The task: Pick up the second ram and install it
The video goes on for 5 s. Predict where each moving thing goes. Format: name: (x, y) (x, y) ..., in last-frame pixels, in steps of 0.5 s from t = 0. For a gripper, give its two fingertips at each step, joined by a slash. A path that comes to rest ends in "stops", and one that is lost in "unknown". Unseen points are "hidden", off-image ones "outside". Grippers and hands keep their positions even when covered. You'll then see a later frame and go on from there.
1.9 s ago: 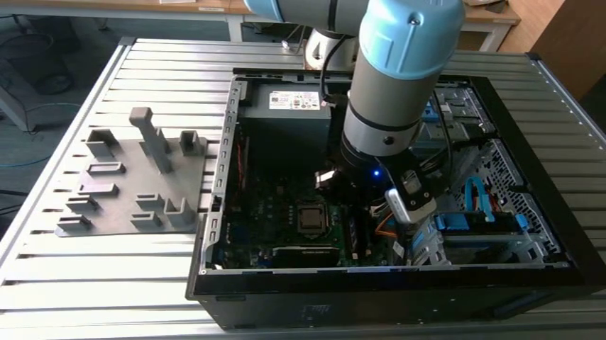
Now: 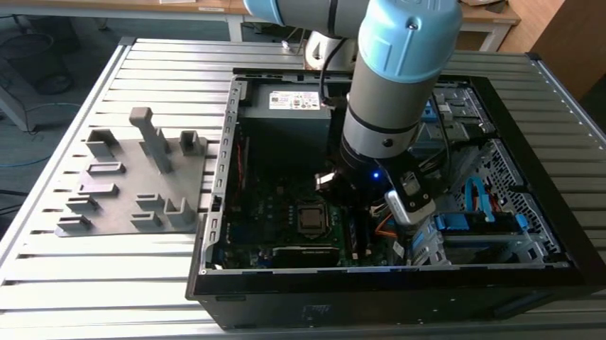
gripper: (352, 214)/(350, 214) (353, 216)/(350, 216) (353, 216)/(350, 216) (353, 216)/(350, 216) (352, 216)/(350, 216) (352, 215)/(350, 215) (352, 214)/(349, 214) (352, 214)/(349, 214) (354, 213)/(347, 213) (357, 206)/(350, 206) (356, 197)/(355, 197)

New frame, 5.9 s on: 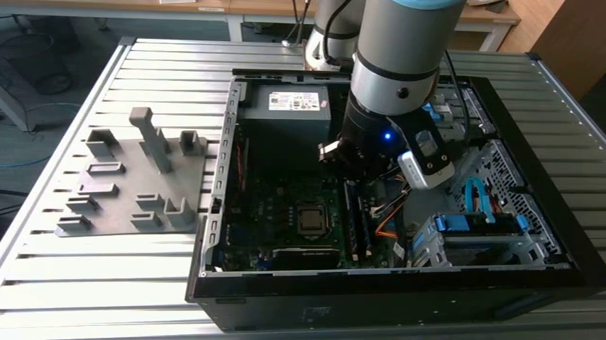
gripper: (357, 191)/(357, 191) (357, 191)/(357, 191) (357, 191)/(357, 191) (355, 190)/(355, 190) (353, 188)/(353, 188) (351, 182)/(351, 182) (349, 181)/(349, 181) (349, 184)/(348, 184) (348, 186)/(348, 186) (348, 186)/(347, 186) (349, 182)/(349, 182)

